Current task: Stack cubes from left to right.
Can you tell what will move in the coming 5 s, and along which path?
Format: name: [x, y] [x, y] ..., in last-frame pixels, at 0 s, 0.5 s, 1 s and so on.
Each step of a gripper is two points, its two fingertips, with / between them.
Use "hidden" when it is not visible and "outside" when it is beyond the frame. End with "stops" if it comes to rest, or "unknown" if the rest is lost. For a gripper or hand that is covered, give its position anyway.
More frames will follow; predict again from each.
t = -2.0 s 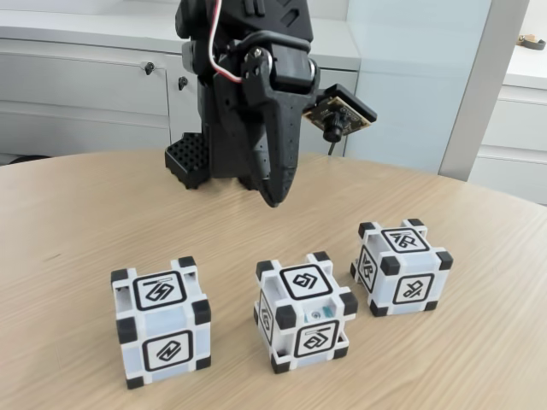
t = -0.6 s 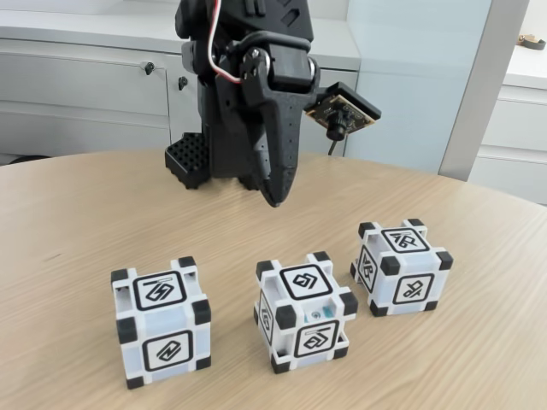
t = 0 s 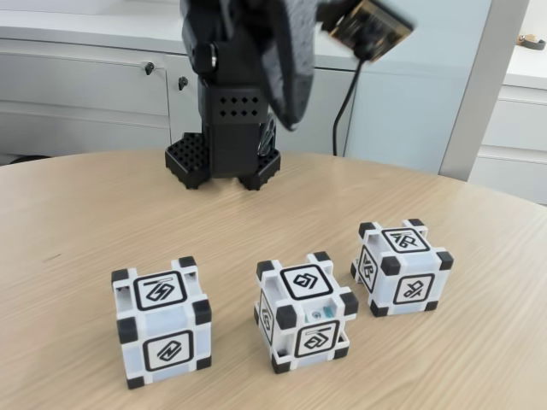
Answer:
white cube with black corners: [402, 267] [402, 267] [402, 267] [415, 252] [436, 226] [335, 165] [154, 197] [134, 214] [121, 225] [139, 243] [140, 249]
black robot gripper: [292, 129]/[286, 125] [349, 256]/[306, 215] [410, 260]/[340, 199] [446, 254]/[370, 194] [465, 242]/[399, 194] [346, 180]/[314, 154] [144, 222]/[164, 186] [117, 241]/[147, 202] [104, 253]/[136, 212] [127, 277]/[147, 229] [129, 295]/[149, 231]

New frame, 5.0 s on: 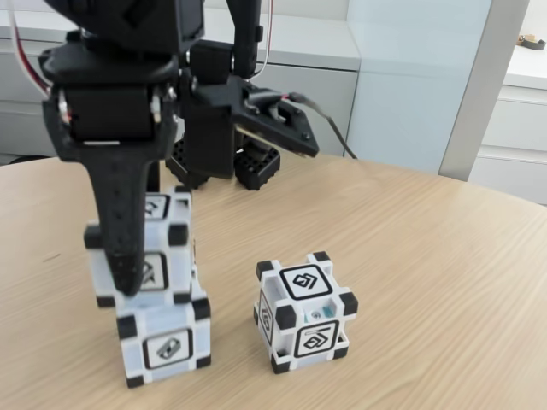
white cube with teal patch: [305, 311] [305, 311] [302, 303] [292, 238] [274, 103] [149, 99] [80, 99] [106, 160] [132, 169] [131, 169] [125, 170]
black robot gripper: [129, 295]/[149, 231] [235, 181]/[229, 155] [340, 313]/[283, 228] [299, 273]/[279, 221] [284, 116]/[259, 96] [136, 118]/[163, 95] [54, 116]/[110, 93] [84, 185]/[124, 151] [121, 196]/[145, 161] [119, 195]/[142, 160] [117, 182]/[136, 149]

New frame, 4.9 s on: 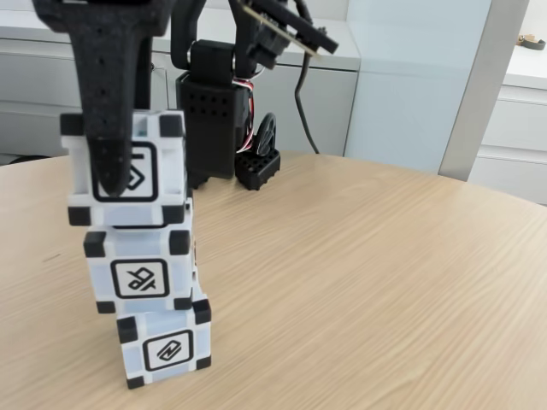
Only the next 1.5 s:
white cube with teal patch: [126, 168] [124, 178] [123, 184] [123, 184]
black robot gripper: [114, 194]/[138, 160] [132, 133]/[129, 107] [198, 101]/[184, 85] [280, 108]/[273, 101]

